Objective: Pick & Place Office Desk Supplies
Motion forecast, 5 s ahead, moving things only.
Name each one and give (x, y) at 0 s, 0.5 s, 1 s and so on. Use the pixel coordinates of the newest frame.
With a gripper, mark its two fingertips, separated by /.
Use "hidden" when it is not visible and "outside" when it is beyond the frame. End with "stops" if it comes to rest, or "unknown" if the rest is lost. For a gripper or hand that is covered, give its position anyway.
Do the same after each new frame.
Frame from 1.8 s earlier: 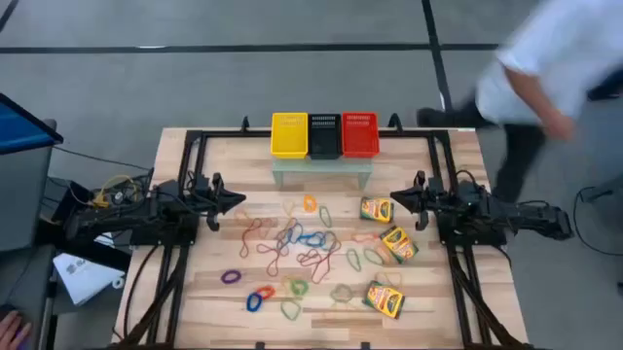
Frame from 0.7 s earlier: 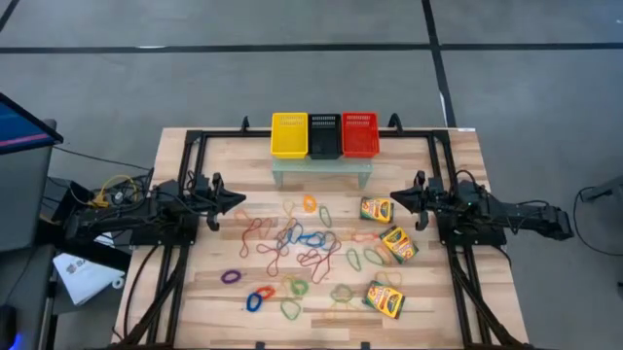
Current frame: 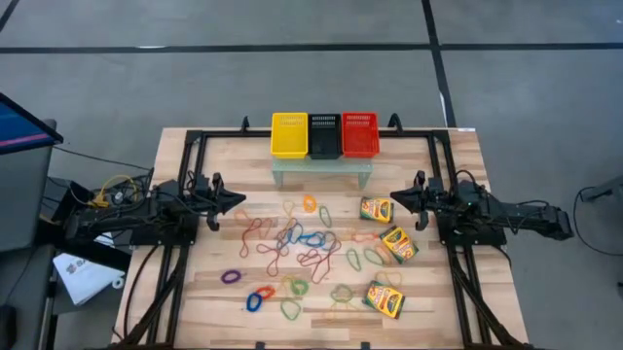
robot's left gripper: (246, 197)/(246, 197) (244, 194)/(244, 194) (228, 173)/(228, 173) (250, 181)/(250, 181) (247, 189)/(251, 199) (235, 192)/(242, 201) (229, 198)/(239, 206) (229, 205)/(238, 214) (230, 209)/(239, 217) (234, 209)/(238, 213) (237, 213)/(237, 213)

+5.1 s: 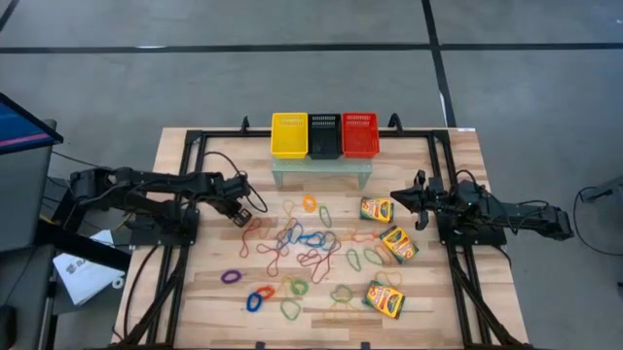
light orange rubber band: hidden (267, 196) (274, 169) (284, 135) hidden hidden (291, 133) stops
robot's left gripper: (239, 212)/(239, 212) (266, 198)/(266, 198) (278, 161)/(278, 161) (279, 121)/(279, 121) (287, 121)/(287, 121) (284, 123)/(285, 125) (280, 120)/(288, 130) (269, 173)/(274, 185) (266, 204)/(269, 215) (262, 204)/(266, 214) (264, 209)/(267, 219)

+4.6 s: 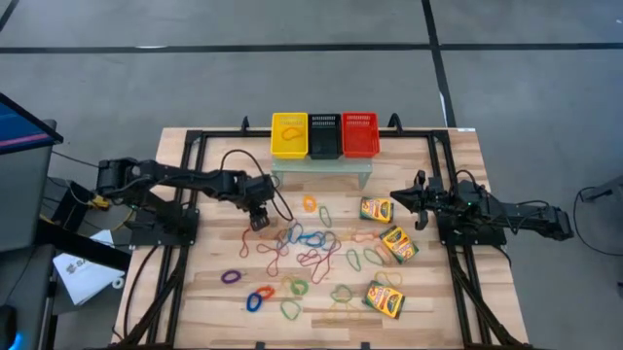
orange rubber band: (266, 227) (266, 227) (266, 227) (266, 227) (271, 217) (288, 185) (292, 160) (293, 137) (295, 130) stops
robot's left gripper: (261, 205)/(265, 215) (263, 209)/(267, 219) (264, 212)/(267, 222) (264, 218)/(264, 219) (276, 210)/(276, 210) (295, 181)/(295, 181) (287, 117)/(288, 117) (289, 117)/(289, 117) (287, 117)/(293, 125) (271, 152)/(279, 167) (259, 195)/(267, 209)

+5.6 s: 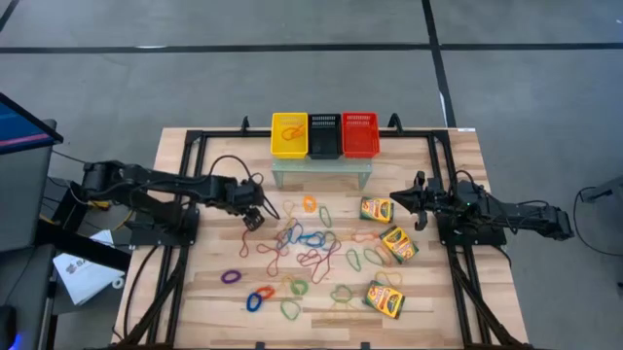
long red rubber band: (249, 236) (249, 236) (249, 236) (263, 219) (277, 201) (289, 158) (290, 116) (297, 126) (296, 133) stops
robot's left gripper: (247, 204)/(255, 215) (247, 212)/(255, 222) (246, 217)/(252, 226) (250, 222)/(250, 222) (272, 199)/(272, 199) (284, 141)/(284, 141) (282, 101)/(282, 101) (293, 114)/(293, 114) (292, 116)/(298, 122) (287, 137)/(296, 152) (288, 200)/(293, 216)

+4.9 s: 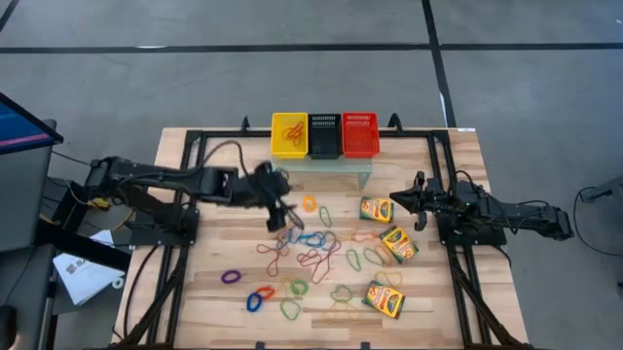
robot's left gripper: (291, 189)/(295, 205) (289, 213)/(294, 229) (283, 212)/(288, 227) (288, 219)/(291, 234) (308, 209)/(311, 225) (351, 217)/(350, 234) (354, 220)/(353, 236) (307, 205)/(309, 222) (288, 203)/(292, 218) stops
robot's right gripper: (389, 196)/(389, 195) (389, 196)/(389, 195) (389, 196)/(389, 195) (389, 196)/(389, 195) (389, 196)/(389, 195) (389, 196)/(389, 196) (389, 196)/(389, 195) (379, 202)/(380, 198) (375, 224)/(379, 216) (371, 232)/(377, 225) (367, 238)/(373, 231)

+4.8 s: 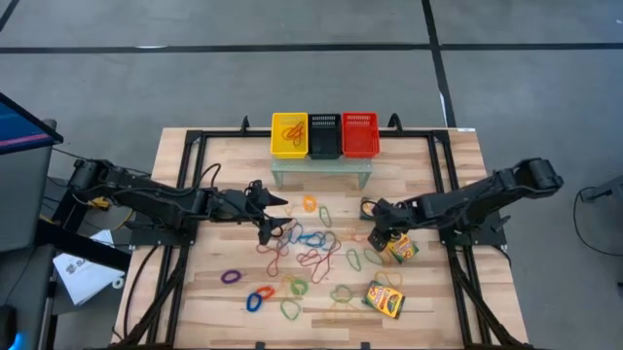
orange rubber band: (364, 237) (364, 237) (364, 237) (364, 235) (354, 229) (332, 221) (329, 217) (326, 213) (320, 200) (311, 180) (302, 156)
robot's left gripper: (288, 203)/(292, 218) (288, 204)/(292, 219) (288, 204)/(292, 219) (288, 204)/(292, 219) (293, 200)/(296, 217) (313, 206)/(314, 226) (323, 204)/(323, 225) (340, 205)/(338, 226) (340, 211)/(339, 216) (334, 208)/(334, 208) (301, 140)/(301, 140)
robot's right gripper: (370, 235)/(376, 228) (370, 237)/(374, 231) (370, 234)/(375, 228) (372, 231)/(372, 231) (355, 227)/(355, 227) (331, 219)/(331, 219) (328, 210)/(328, 210) (327, 211)/(327, 211) (327, 211)/(327, 211) (328, 215)/(328, 208) (338, 207)/(339, 191)

